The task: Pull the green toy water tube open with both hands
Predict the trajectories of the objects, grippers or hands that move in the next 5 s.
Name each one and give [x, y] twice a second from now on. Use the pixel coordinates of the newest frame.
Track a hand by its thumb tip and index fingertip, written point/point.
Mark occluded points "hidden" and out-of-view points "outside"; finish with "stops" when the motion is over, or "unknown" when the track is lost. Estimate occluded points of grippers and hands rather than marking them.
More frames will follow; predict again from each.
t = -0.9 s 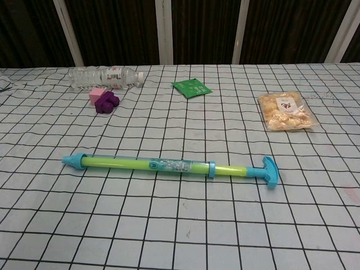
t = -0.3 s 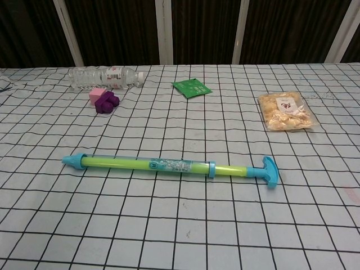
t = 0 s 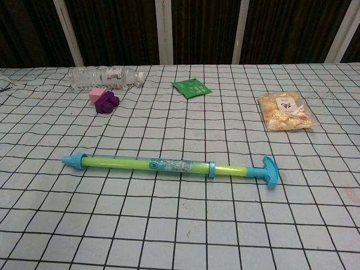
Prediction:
left robot hand: outside outside outside outside outside outside outside outside [27, 125]/[48, 90] [72, 152]/[80, 125] [90, 161]/[92, 139]
right robot hand: outside outside [285, 176]/[271, 148] [259, 179]/[251, 159] [251, 180]/[247, 165] [251, 182]/[251, 169] [253, 179]/[253, 166] [251, 181]/[251, 168] [249, 180]/[249, 168] [253, 181]/[252, 167] [254, 182]/[254, 169]

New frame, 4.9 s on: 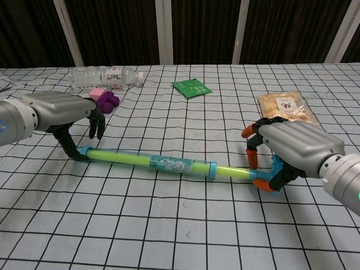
green and blue toy water tube: [176, 165] [177, 165] [177, 166] [176, 159] [166, 149] [157, 145] [152, 138] [156, 132] [158, 128] [165, 140] [168, 149]
left robot hand: [89, 160]/[91, 138] [96, 165]/[96, 146] [102, 165]/[97, 151] [100, 162]/[94, 148] [83, 155]/[76, 141] [55, 152]/[46, 141] [34, 149]/[26, 137] [21, 145]/[13, 132] [14, 142]/[6, 129] [9, 149]/[25, 118] [10, 153]/[39, 106]
right robot hand: [254, 182]/[254, 169] [255, 182]/[255, 169] [255, 183]/[255, 170] [256, 173]/[256, 161] [264, 159]/[264, 147] [278, 151]/[278, 140] [291, 141]/[292, 130] [309, 134]/[310, 123] [320, 130]/[321, 119] [327, 134]/[316, 98] [339, 137]/[318, 87]

